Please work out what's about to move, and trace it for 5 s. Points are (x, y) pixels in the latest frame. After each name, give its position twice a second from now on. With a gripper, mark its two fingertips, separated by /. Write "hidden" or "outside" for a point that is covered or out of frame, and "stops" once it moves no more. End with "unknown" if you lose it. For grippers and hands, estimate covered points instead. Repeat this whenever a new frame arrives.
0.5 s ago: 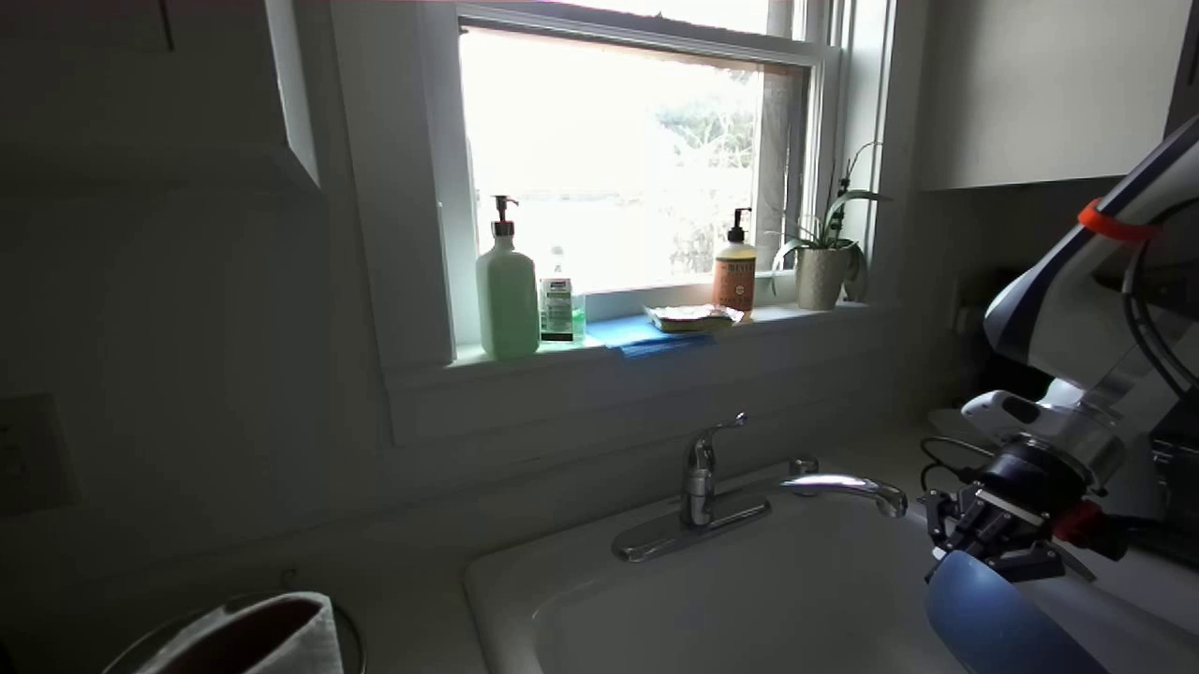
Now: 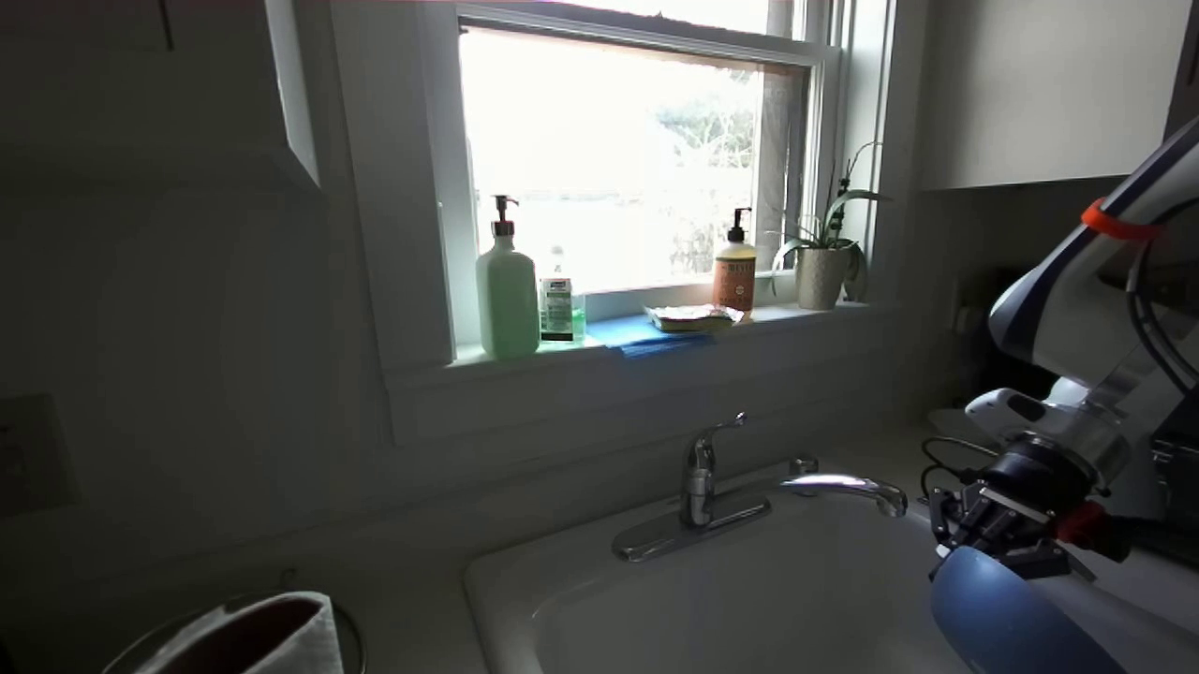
blue bowl: (1029, 640) (1032, 636) (1035, 632) (1037, 629) (1034, 627) (1013, 627) (1004, 629) (1023, 626) (1041, 618) (1032, 599) (1021, 557)
gripper: (944, 593)/(949, 596) (945, 588)/(951, 591) (941, 581)/(946, 584) (943, 578)/(948, 581) (940, 577)/(945, 580) (923, 575)/(928, 579) (919, 575)/(924, 578) (942, 574)/(947, 577) (946, 561)/(951, 564) (936, 548)/(941, 551) (930, 513)/(934, 515)

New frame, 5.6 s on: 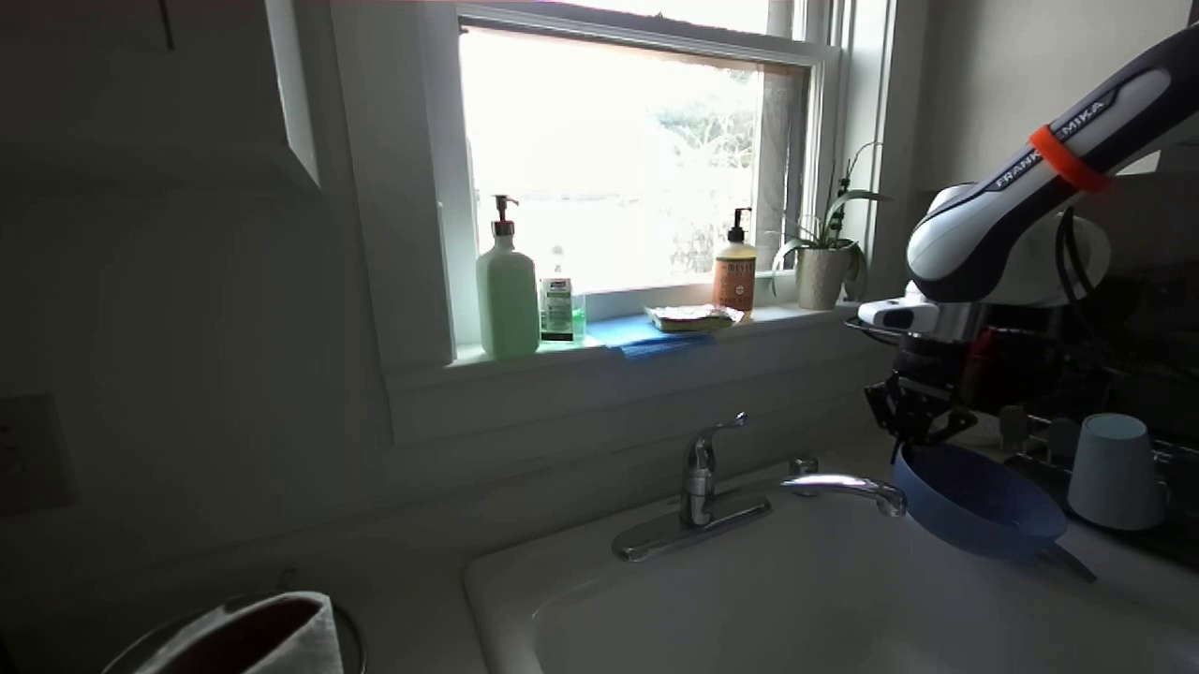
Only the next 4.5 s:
blue bowl: (978, 500) (968, 484) (959, 468) (953, 459) (949, 450) (940, 454) (931, 459) stops
gripper: (901, 466)/(905, 467) (896, 462)/(900, 463) (896, 437)/(899, 438) (908, 431)/(911, 432) (908, 419)/(910, 421) (904, 431)/(906, 432) (889, 424)/(901, 435) (879, 394)/(896, 415) (901, 368)/(904, 387) (930, 362)/(925, 378)

